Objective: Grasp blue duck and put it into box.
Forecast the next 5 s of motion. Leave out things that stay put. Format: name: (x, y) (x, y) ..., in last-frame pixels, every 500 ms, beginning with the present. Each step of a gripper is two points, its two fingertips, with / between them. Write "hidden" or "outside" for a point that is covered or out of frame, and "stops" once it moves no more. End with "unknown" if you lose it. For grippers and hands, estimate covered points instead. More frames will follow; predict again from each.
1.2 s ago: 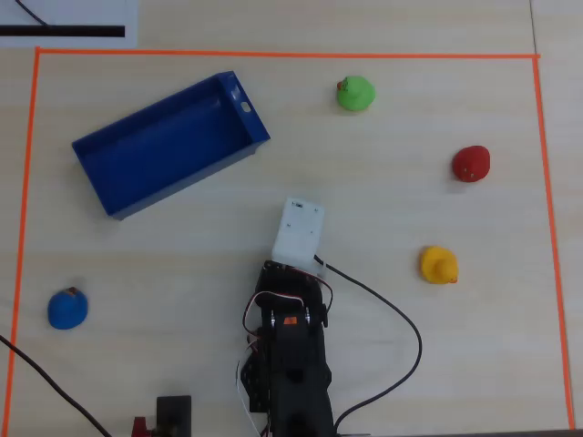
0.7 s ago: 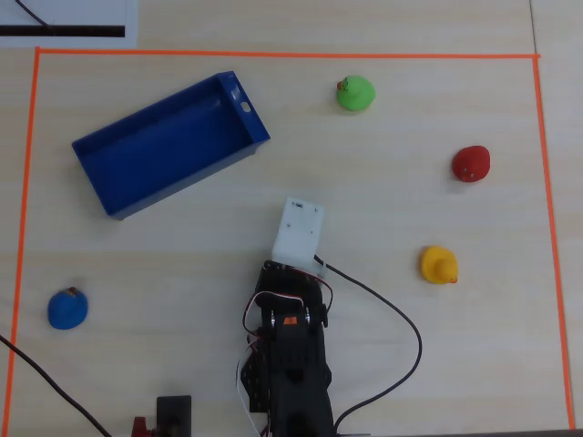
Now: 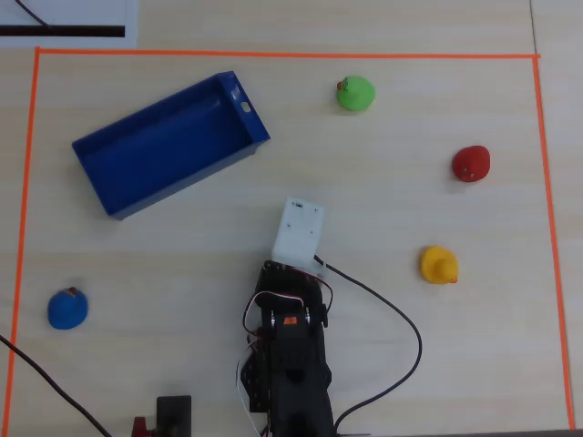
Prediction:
black robot gripper: (286, 279)/(291, 280) (286, 279)/(291, 280) (286, 279)/(291, 280) (288, 276)/(294, 277) (219, 265)/(235, 265) (105, 289)/(134, 282) (59, 310)/(91, 299) (57, 311)/(85, 303) (71, 280)/(97, 275) (115, 201)/(141, 200) (176, 138)/(204, 145)

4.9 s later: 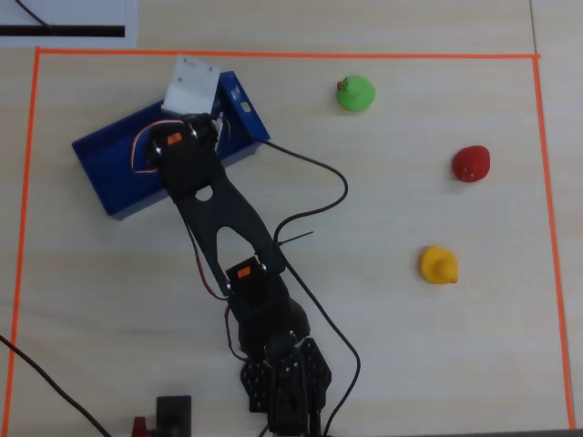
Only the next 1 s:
black robot gripper: (173, 137)/(200, 143) (197, 159)/(228, 166) (239, 220)/(263, 224)

